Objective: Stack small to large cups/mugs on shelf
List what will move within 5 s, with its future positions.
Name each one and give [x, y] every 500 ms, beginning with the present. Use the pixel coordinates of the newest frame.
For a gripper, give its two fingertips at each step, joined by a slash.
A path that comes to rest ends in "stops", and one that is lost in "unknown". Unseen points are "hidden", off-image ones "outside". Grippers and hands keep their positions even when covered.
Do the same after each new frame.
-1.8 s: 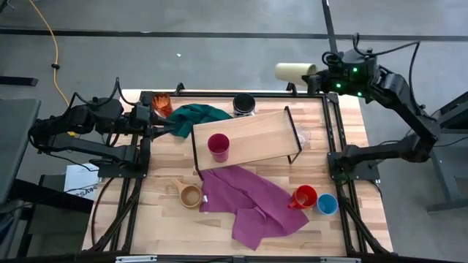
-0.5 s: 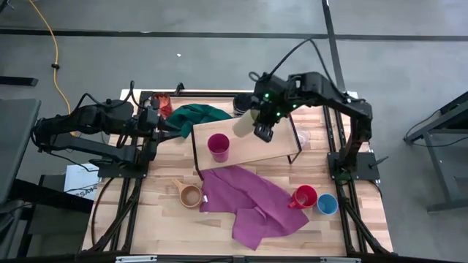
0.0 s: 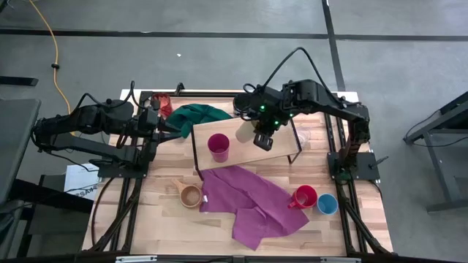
cream plastic cup: [248, 129] [247, 134] [247, 135] [245, 137] stops
robot's right gripper: [255, 132]/[255, 132] [255, 137]/[255, 137] [254, 137]/[254, 137] [252, 139]/[252, 139] [251, 139]/[251, 139] [249, 140]/[250, 138] [240, 139]/[241, 137] [235, 133]/[236, 131] [260, 138]/[260, 138] [262, 149]/[262, 149] [255, 151]/[255, 151]

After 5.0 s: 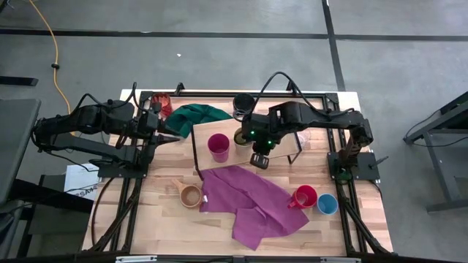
cream plastic cup: [244, 140] [238, 136] [232, 131] [227, 127] [223, 126] [220, 126] [217, 127] [213, 128] [210, 128] [206, 128] [205, 129]
robot's right gripper: [255, 151]/[255, 151] [246, 141]/[246, 141] [241, 141]/[241, 141] [236, 137]/[236, 137] [239, 131]/[239, 131] [231, 128]/[231, 128] [228, 121]/[228, 121] [227, 126]/[227, 126] [223, 127]/[223, 127] [218, 129]/[218, 129] [224, 130]/[224, 130]

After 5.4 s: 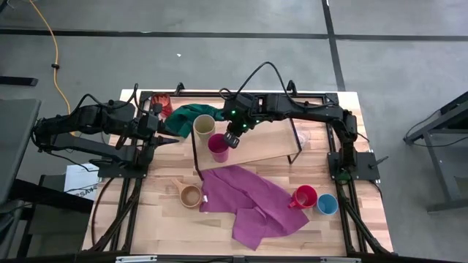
magenta plastic cup: [219, 148] [219, 148] [218, 147] [217, 147] [213, 147] [210, 148] [208, 148] stops
robot's left gripper: [180, 137]/[179, 141] [180, 136]/[179, 141] [180, 137]/[179, 141] [180, 137]/[179, 141] [180, 138]/[179, 142] [179, 138]/[179, 142] [180, 138]/[179, 142] [180, 138]/[179, 142] [179, 138]/[179, 142] [177, 133]/[176, 138] [172, 127]/[171, 132]
robot's right gripper: [227, 130]/[227, 130] [235, 134]/[235, 134] [233, 144]/[233, 144] [226, 144]/[226, 144] [227, 145]/[227, 145] [222, 146]/[222, 146] [221, 146]/[221, 146] [220, 146]/[220, 146] [226, 140]/[226, 140] [234, 119]/[234, 119] [239, 106]/[239, 106]

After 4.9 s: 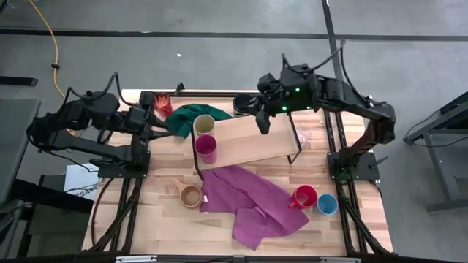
robot's left gripper: [174, 129]/[173, 134] [170, 120]/[170, 125] [170, 112]/[171, 117] [174, 108]/[175, 112] [167, 99]/[169, 102] [177, 99]/[179, 103] [177, 96]/[179, 99] [171, 94]/[173, 97] [166, 98]/[168, 100] [159, 102]/[161, 104] [163, 104]/[165, 106]
robot's right gripper: [239, 108]/[239, 108] [247, 108]/[247, 105] [271, 104]/[272, 100] [269, 97]/[272, 93] [253, 80]/[255, 77] [247, 77]/[249, 75] [248, 79]/[250, 76] [248, 78]/[251, 76] [248, 83]/[250, 81] [246, 90]/[248, 88] [245, 103]/[246, 100]

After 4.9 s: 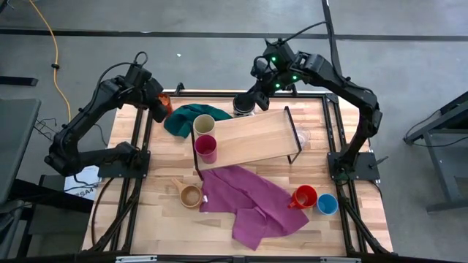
robot's left gripper: [162, 103]/[164, 106] [163, 102]/[167, 105] [159, 104]/[164, 107] [160, 107]/[165, 111] [160, 106]/[165, 110] [163, 106]/[168, 109] [168, 106]/[173, 108] [167, 104]/[172, 106] [168, 105]/[173, 107] [171, 104]/[176, 107] [176, 91]/[181, 94]
robot's right gripper: [245, 99]/[246, 97] [250, 107]/[250, 104] [256, 103]/[256, 100] stops

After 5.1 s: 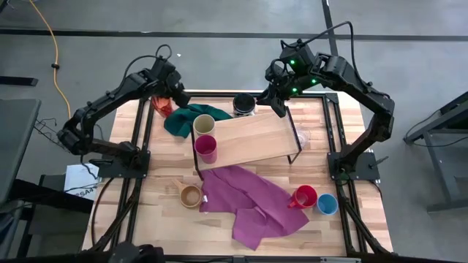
robot's left gripper: [178, 90]/[182, 93] [175, 85]/[179, 89] [169, 86]/[173, 91] [167, 90]/[171, 94] [167, 92]/[171, 96] [167, 95]/[172, 98] [168, 95]/[173, 98] [169, 98]/[171, 99] stops
robot's right gripper: [256, 104]/[257, 101] [256, 104]/[257, 101] [256, 103]/[257, 99] [256, 103]/[257, 99] [256, 103]/[257, 99] [257, 103]/[257, 100] [257, 103]/[257, 100] [259, 108]/[259, 104] [263, 109]/[263, 106] stops

